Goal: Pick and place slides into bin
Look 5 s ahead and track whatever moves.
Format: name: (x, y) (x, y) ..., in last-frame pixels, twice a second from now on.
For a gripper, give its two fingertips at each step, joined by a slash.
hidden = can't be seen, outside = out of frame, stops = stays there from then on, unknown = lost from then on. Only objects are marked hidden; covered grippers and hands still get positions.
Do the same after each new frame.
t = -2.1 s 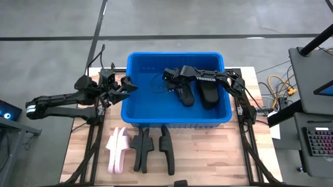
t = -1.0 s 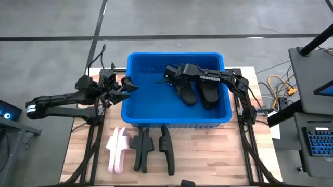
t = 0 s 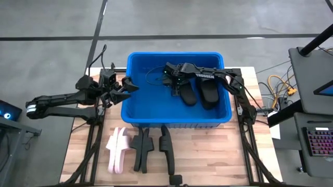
small black slide: (185, 88) (187, 87) (189, 88) (191, 88) stops
robot's left gripper: (137, 88)/(130, 94) (138, 88)/(131, 94) (139, 88)/(132, 94) (139, 88)/(132, 94) (139, 88)/(132, 94) (139, 88)/(132, 94) (140, 88)/(132, 94) (140, 88)/(133, 95) (147, 90)/(141, 96) (145, 89)/(139, 95) (136, 92)/(127, 100)
robot's right gripper: (171, 85)/(171, 85) (175, 84)/(175, 84) (176, 84)/(176, 84) (174, 81)/(174, 81) (182, 77)/(182, 77) (181, 77)/(181, 77) (176, 78)/(176, 78) (171, 78)/(171, 78) (188, 98)/(188, 98) (177, 121)/(177, 120) (159, 137)/(160, 124)

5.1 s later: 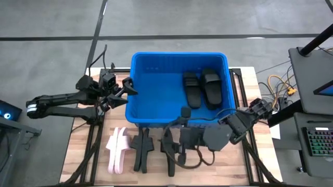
large black slide: (168, 151) (168, 151) (168, 151) (168, 151) (168, 150) (168, 150) (169, 150) (167, 151) (166, 152) (174, 123) (180, 96)
robot's left gripper: (136, 92)/(127, 100) (137, 97)/(128, 105) (138, 98)/(129, 105) (139, 98)/(131, 105) (143, 99)/(135, 106) (142, 99)/(134, 106) (142, 99)/(134, 106) (141, 99)/(132, 106) (139, 98)/(130, 105) (139, 98)/(130, 105) (137, 96)/(129, 103)
robot's right gripper: (159, 140)/(161, 127) (159, 150)/(161, 138) (159, 164)/(160, 153) (161, 164)/(161, 155) (162, 156)/(162, 148) (164, 151)/(164, 144) (164, 147)/(164, 140) (166, 144)/(166, 143) (164, 142)/(164, 142) (174, 116)/(174, 116) (182, 85)/(182, 85)

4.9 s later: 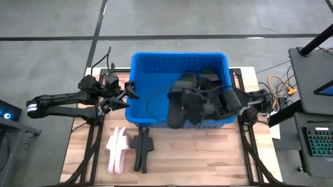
large black slide: (180, 100) (177, 77) (168, 68) (180, 77) (191, 85) (192, 86) stops
robot's left gripper: (137, 97)/(128, 104) (139, 88)/(132, 95) (140, 82)/(134, 89) (141, 80)/(137, 86) (144, 79)/(141, 85) stops
robot's right gripper: (182, 90)/(182, 89) (174, 70)/(174, 70) (168, 58)/(168, 58) (185, 65)/(185, 65) (192, 73)/(192, 73) (191, 75)/(191, 75) (194, 78)/(194, 77) (198, 81)/(199, 76) (200, 81)/(201, 75) (201, 81)/(202, 77) (193, 70)/(194, 66)

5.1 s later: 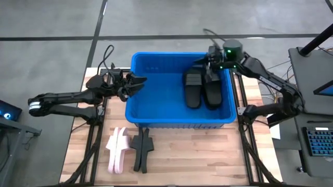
robot's left gripper: (146, 78)/(143, 83) (154, 79)/(152, 84) (155, 96)/(148, 100) (151, 108)/(145, 114) (146, 125)/(138, 132) (152, 125)/(149, 130) (167, 142)/(165, 146) (166, 143)/(167, 150) (158, 152)/(159, 160) (153, 148)/(155, 156) (147, 145)/(148, 152)
robot's right gripper: (193, 67)/(193, 63) (190, 78)/(189, 74) (187, 78)/(187, 76) (187, 77)/(187, 75) (186, 86)/(186, 85) (188, 90)/(188, 89) (195, 91)/(195, 91) (197, 93)/(197, 92) stops

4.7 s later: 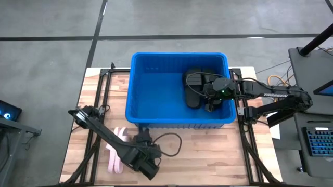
small black slide: (147, 150) (147, 150) (147, 150) (147, 150) (147, 150) (148, 150) (151, 152) (156, 156) (165, 157) (171, 139) (173, 112)
robot's left gripper: (153, 149)/(154, 157) (148, 145)/(150, 153) (149, 145)/(151, 151) (148, 140)/(150, 147) (149, 137)/(151, 144) (152, 140)/(153, 142) (156, 141)/(156, 141) (166, 149)/(166, 149) (176, 147)/(176, 148) (177, 131)/(177, 131) (169, 92)/(169, 92)
robot's right gripper: (197, 95)/(197, 94) (197, 95)/(197, 94) (197, 95)/(197, 94) (197, 95)/(197, 94) (197, 94)/(197, 94) (197, 94)/(197, 94) (197, 94)/(197, 94) (197, 94)/(197, 94) (197, 94)/(197, 94) (198, 88)/(198, 87) (198, 83)/(198, 83)

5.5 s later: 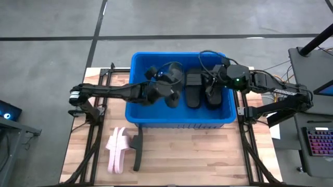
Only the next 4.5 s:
robot's left gripper: (172, 73)/(172, 73) (163, 65)/(163, 65) (164, 70)/(164, 70) (170, 74)/(170, 74) (170, 73)/(170, 73) (170, 74)/(172, 75) (171, 77)/(177, 80) (170, 80)/(176, 84) (173, 83)/(177, 88) (173, 80)/(173, 86)
robot's right gripper: (201, 74)/(201, 73) (205, 65)/(205, 65) stops

